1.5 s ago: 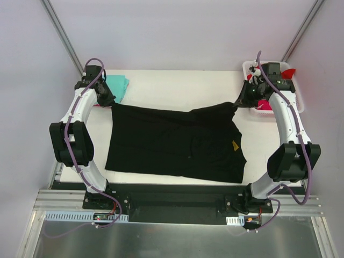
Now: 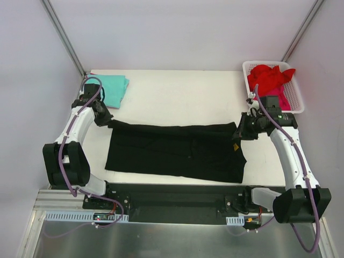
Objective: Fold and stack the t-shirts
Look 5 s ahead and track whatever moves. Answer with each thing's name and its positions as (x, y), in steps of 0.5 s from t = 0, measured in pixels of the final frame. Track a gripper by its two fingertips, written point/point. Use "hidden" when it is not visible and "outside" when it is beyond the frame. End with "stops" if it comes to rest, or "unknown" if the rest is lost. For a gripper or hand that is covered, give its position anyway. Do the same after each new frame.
robot's left gripper: (109, 123)/(110, 123) (108, 129)/(108, 129) (106, 132)/(107, 132) (107, 134)/(107, 134) (107, 136)/(109, 135) (98, 137)/(114, 126) (113, 129)/(129, 121) (125, 127)/(142, 121) stops
robot's right gripper: (233, 138)/(233, 138) (231, 150)/(231, 150) (229, 159)/(229, 159) (227, 163)/(227, 163) (226, 169)/(227, 168) (222, 167)/(231, 165) (212, 151)/(219, 150) (207, 140)/(212, 140) (206, 146)/(211, 146) (204, 148)/(209, 148) (202, 146)/(204, 146)

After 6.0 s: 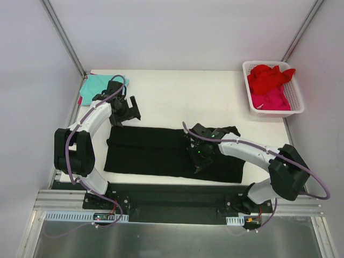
robot's right gripper: (195, 171)/(195, 171) (189, 158)/(197, 156) (194, 154)/(203, 153) (191, 151)/(199, 150) (199, 141)/(207, 141) (198, 143)/(205, 144) (193, 146)/(199, 147) (194, 149)/(194, 149) (190, 158)/(190, 158) (178, 168)/(182, 167) (175, 151)/(185, 148)

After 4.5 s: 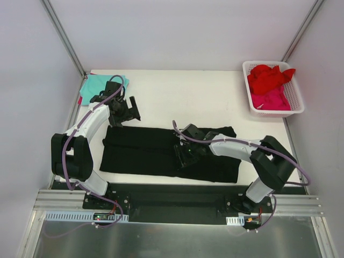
robot's left gripper: (123, 125)/(140, 119) (124, 125)/(140, 120) (125, 142)/(142, 136) (124, 142)/(139, 134) (121, 134)/(136, 125) (117, 123)/(133, 115) (113, 132)/(129, 124) (111, 134)/(126, 125) (110, 133)/(124, 123) stops
robot's right gripper: (177, 168)/(182, 167) (176, 151)/(185, 147) (195, 141)/(205, 141) (203, 139)/(212, 141) (207, 134)/(215, 136) (205, 121)/(213, 123) (208, 123)/(216, 125) (206, 125)/(215, 128) (210, 130)/(220, 133) (217, 136)/(227, 138) (226, 127)/(235, 129)

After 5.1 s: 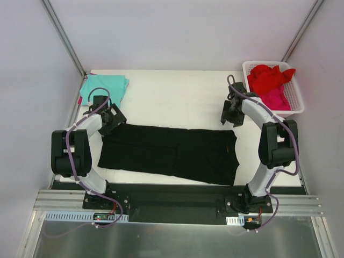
black t-shirt: (171, 153) (171, 153) (171, 153) (171, 153) (173, 148) (175, 146) (176, 148) (176, 149) (176, 149) (176, 147) (176, 146)
robot's left gripper: (111, 132)/(125, 122) (124, 122)/(141, 116) (126, 143)/(143, 140) (126, 145)/(144, 141) (126, 147)/(143, 142) (132, 152)/(149, 148) (139, 159)/(157, 156) (142, 155)/(160, 153) (140, 140)/(159, 139) (136, 140)/(154, 139) (136, 141)/(154, 139)
robot's right gripper: (224, 124)/(233, 126) (207, 137)/(217, 138) (210, 156)/(221, 157) (211, 157)/(222, 158) (213, 149)/(222, 151) (219, 126)/(227, 129) (215, 119)/(222, 122) (215, 118)/(223, 120) (207, 134)/(217, 137) (207, 143)/(216, 145) (214, 131)/(222, 133)

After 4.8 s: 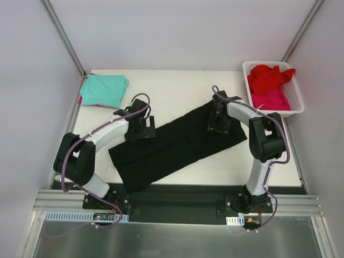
black t-shirt: (176, 146) (176, 146) (176, 146) (178, 145) (180, 144) (183, 143) (187, 146) stops
robot's left gripper: (135, 140)/(153, 138) (134, 141)/(152, 139) (133, 149)/(151, 147) (134, 150)/(152, 148) (142, 154)/(159, 152) (150, 164)/(168, 161) (154, 173)/(172, 170) (158, 162)/(177, 161) (162, 133)/(180, 133) (170, 118)/(186, 117) (168, 121)/(184, 120)
robot's right gripper: (210, 136)/(219, 138) (216, 119)/(224, 121) (210, 118)/(219, 121) (207, 120)/(215, 123) (204, 112)/(212, 115) (202, 102)/(210, 107) (200, 101)/(209, 107) (206, 98)/(217, 104) (215, 132)/(229, 138) (219, 139)/(233, 145) (222, 118)/(236, 125)

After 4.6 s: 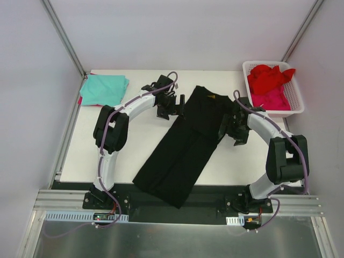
black t-shirt: (187, 146) (187, 146) (186, 145) (185, 144) (184, 143) (180, 141) stops
robot's left gripper: (170, 118)/(185, 118) (165, 126)/(180, 125) (160, 122)/(177, 121) (158, 126)/(174, 125) (155, 129)/(171, 129) (151, 136)/(168, 135) (153, 153)/(171, 152) (157, 133)/(174, 133) (161, 119)/(177, 116) (163, 113)/(178, 110) (159, 109)/(174, 105)
robot's right gripper: (219, 138)/(234, 144) (220, 115)/(234, 122) (222, 116)/(235, 124) (220, 114)/(233, 122) (210, 106)/(224, 113) (197, 98)/(210, 104) (195, 98)/(208, 105) (207, 100)/(222, 106) (203, 131)/(220, 134) (182, 154)/(200, 153) (185, 166)/(202, 165)

